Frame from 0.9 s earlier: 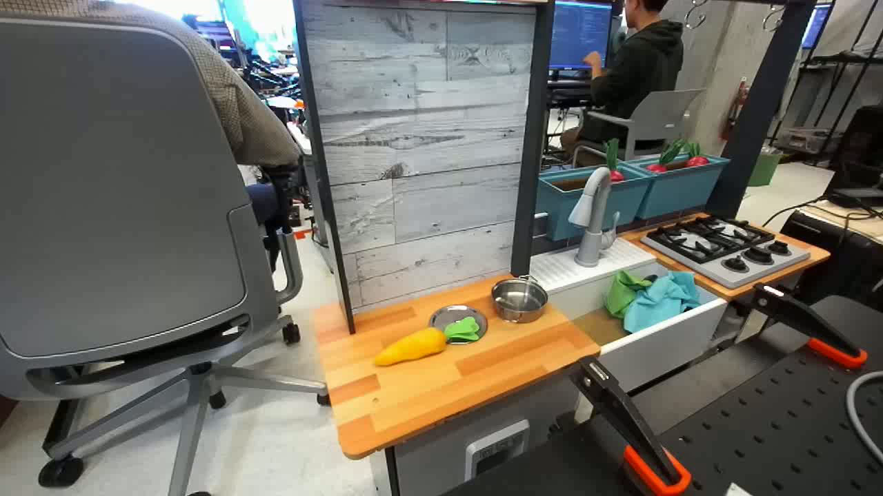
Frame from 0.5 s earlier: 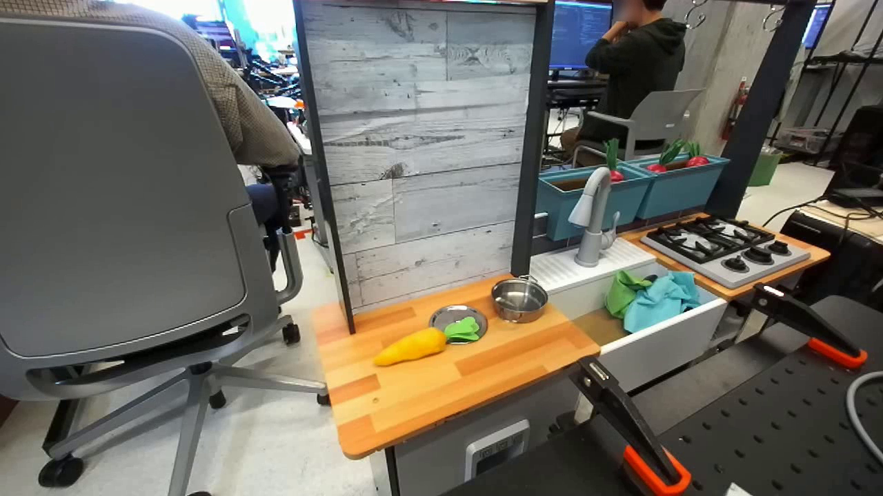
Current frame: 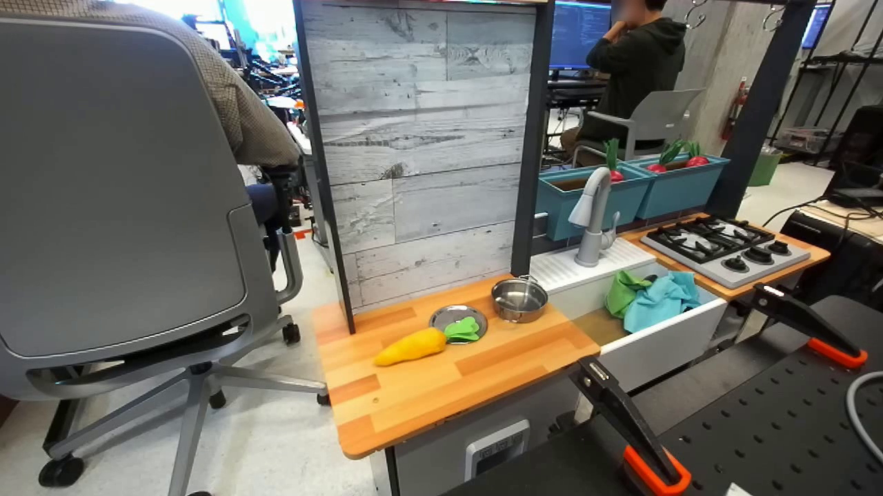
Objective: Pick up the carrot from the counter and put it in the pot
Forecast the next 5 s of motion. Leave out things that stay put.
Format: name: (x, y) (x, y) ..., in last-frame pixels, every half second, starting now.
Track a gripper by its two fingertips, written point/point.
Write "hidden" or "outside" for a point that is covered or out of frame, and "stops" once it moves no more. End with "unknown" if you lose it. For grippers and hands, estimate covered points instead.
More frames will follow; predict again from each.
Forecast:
gripper: outside outside (666, 87)/(638, 106) (582, 198)/(565, 222) (567, 227)/(566, 260) (565, 231)/(564, 265) (544, 238)/(545, 276) (491, 282)/(495, 327) (460, 304)/(462, 350) (427, 320)/(430, 360) (421, 344)/(423, 359)

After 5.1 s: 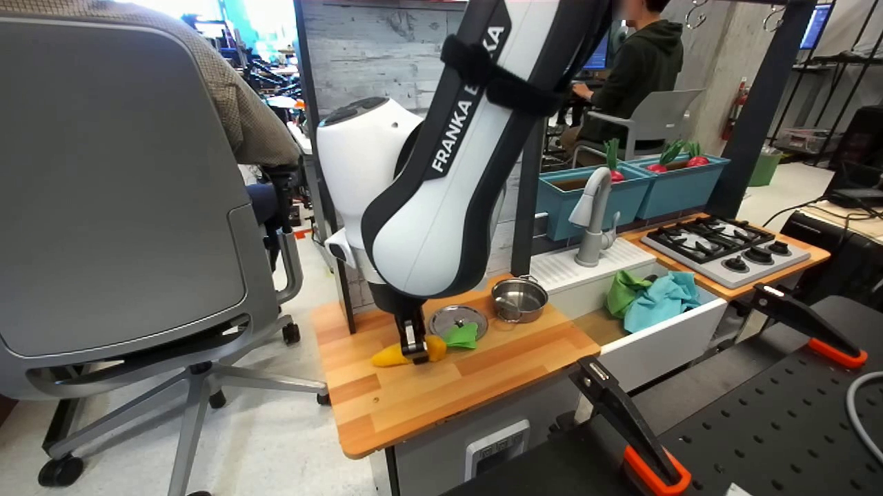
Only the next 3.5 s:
orange plush carrot with green leaves: (424, 347) (443, 323) (508, 263) (549, 255) (545, 274) (527, 284) (513, 287) (510, 291)
gripper: (420, 350)/(421, 358) (437, 331)/(439, 337) (506, 264)/(506, 269) (549, 255)/(549, 259) (541, 280)/(540, 284) (520, 284)/(519, 288) (510, 292)/(508, 296) (511, 285)/(505, 304)

